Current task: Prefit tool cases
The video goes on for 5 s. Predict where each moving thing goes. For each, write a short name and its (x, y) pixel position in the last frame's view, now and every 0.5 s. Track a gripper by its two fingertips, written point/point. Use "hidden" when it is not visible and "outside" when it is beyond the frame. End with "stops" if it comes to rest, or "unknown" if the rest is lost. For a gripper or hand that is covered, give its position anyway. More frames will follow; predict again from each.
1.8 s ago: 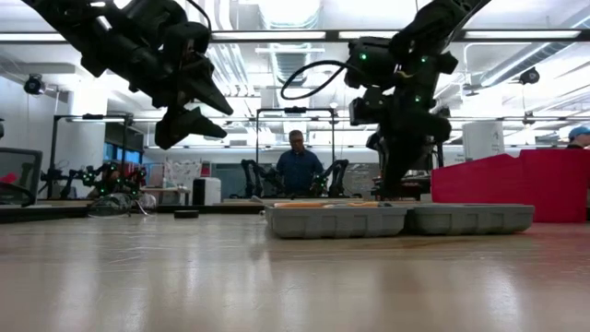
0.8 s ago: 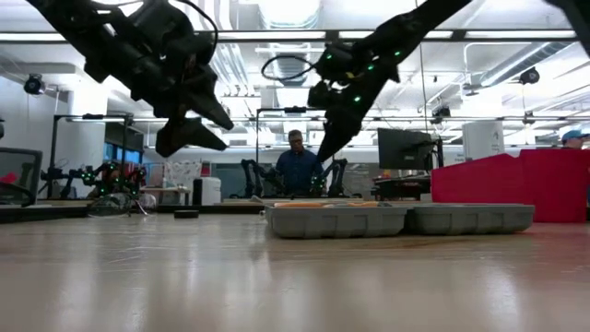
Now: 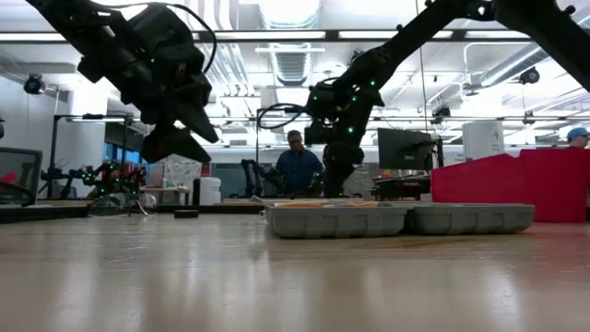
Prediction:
robot's right gripper: (327, 196)/(325, 195) (323, 203)/(322, 202) (324, 206)/(325, 206) (342, 206)/(341, 211) (321, 193)/(319, 194) (328, 205)/(333, 206) (325, 212)/(329, 211) (324, 203)/(323, 209) (330, 209)/(326, 207) (328, 215)/(316, 210) (320, 213)/(310, 210)

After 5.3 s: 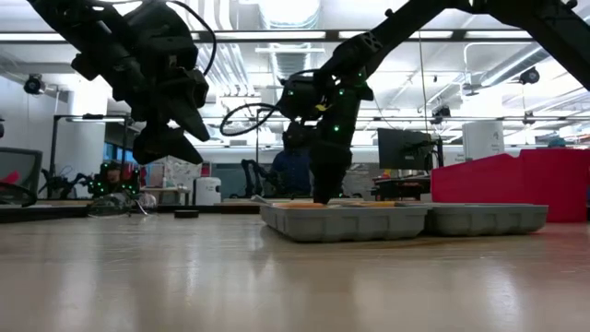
robot's left gripper: (200, 163)/(207, 141) (197, 165)/(201, 143) (186, 181)/(191, 160) (189, 181)/(196, 160) (189, 178)/(194, 156) (189, 178)/(194, 155) (189, 178)/(195, 155) (189, 177)/(193, 155) (189, 177)/(193, 154) (192, 175)/(197, 152) (194, 172)/(199, 148)
robot's right gripper: (318, 212)/(319, 210) (312, 211)/(321, 213) (326, 211)/(327, 209) (320, 212)/(323, 210) (319, 220)/(322, 217) (324, 221)/(324, 219) (323, 220)/(324, 217) (327, 216)/(327, 215) (330, 214)/(330, 214) (334, 178)/(333, 178) (343, 207)/(332, 205)

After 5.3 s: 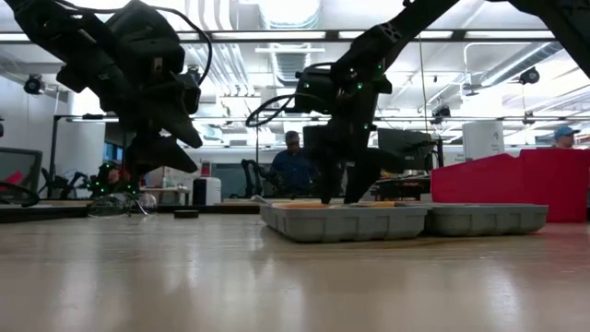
robot's right gripper: (347, 212)/(328, 206) (337, 213)/(320, 206) (336, 210)/(320, 204) (323, 216)/(309, 210) (304, 201)/(295, 194) (320, 199)/(309, 197) (334, 199)/(322, 198) (332, 206)/(322, 205) (334, 219)/(325, 221) (328, 219)/(320, 220) (320, 205)/(313, 206)

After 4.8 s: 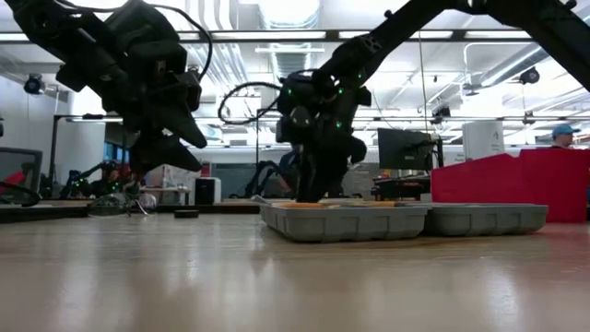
gray plastic tool case: (403, 221) (403, 221) (403, 221) (403, 221) (403, 221) (403, 221) (403, 221) (403, 221) (409, 222) (414, 223) (418, 224)
robot's left gripper: (199, 170)/(205, 148) (197, 170)/(204, 146) (198, 169)/(204, 145) (197, 169)/(204, 145) (197, 169)/(204, 144) (197, 169)/(204, 144) (197, 168)/(204, 143) (196, 166)/(203, 140) (198, 165)/(205, 138) (201, 161)/(207, 135) (201, 161)/(207, 134)
robot's right gripper: (309, 208)/(300, 210) (306, 194)/(299, 195) (286, 193)/(280, 193) (291, 220)/(287, 218) (293, 221)/(290, 219) (297, 214)/(297, 213) (309, 194)/(309, 194) (307, 194)/(303, 194) (306, 203)/(300, 203) (311, 214)/(305, 215) (310, 213)/(303, 213)

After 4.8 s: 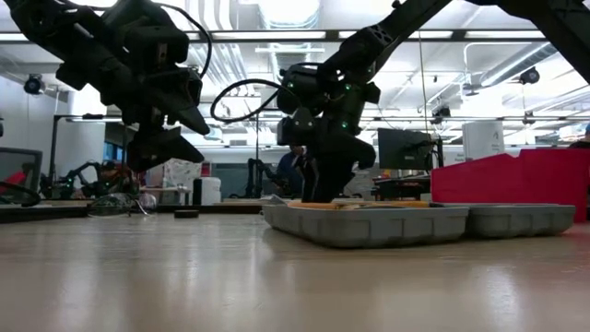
robot's right gripper: (313, 216)/(305, 216) (308, 211)/(301, 210) (309, 215)/(303, 214) (309, 216)/(303, 215) (309, 216)/(303, 215) (308, 216)/(302, 215) (307, 215)/(302, 215) (307, 217)/(305, 217) (308, 217)/(308, 217) (311, 198)/(311, 198) (313, 206)/(309, 207)

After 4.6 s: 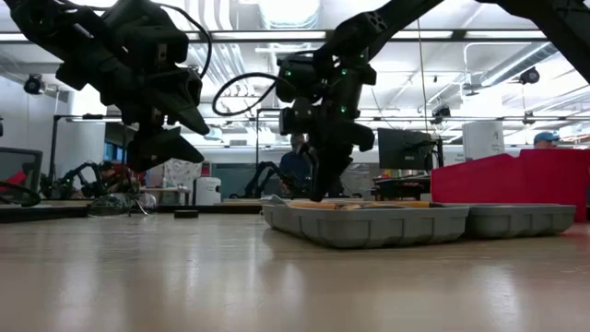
orange screwdriver bit holder: hidden hidden hidden hidden hidden hidden (365, 177) (419, 166) (468, 185) (490, 199) hidden
robot's left gripper: (201, 161)/(207, 134) (199, 161)/(205, 133) (199, 160)/(205, 133) (198, 162)/(204, 135) (198, 162)/(204, 134) (198, 162)/(204, 134) (196, 161)/(202, 132) (199, 160)/(203, 133) (230, 142)/(238, 126) (233, 136)/(241, 122) (234, 135)/(242, 121)
robot's right gripper: (316, 200)/(315, 200) (315, 209)/(310, 210) (312, 222)/(308, 220) (314, 229)/(311, 228) (316, 229)/(314, 228) (330, 211)/(328, 211) (361, 183)/(359, 183) (415, 165)/(414, 168) (465, 193)/(466, 196) (484, 203)/(486, 204) (498, 206)/(501, 207)

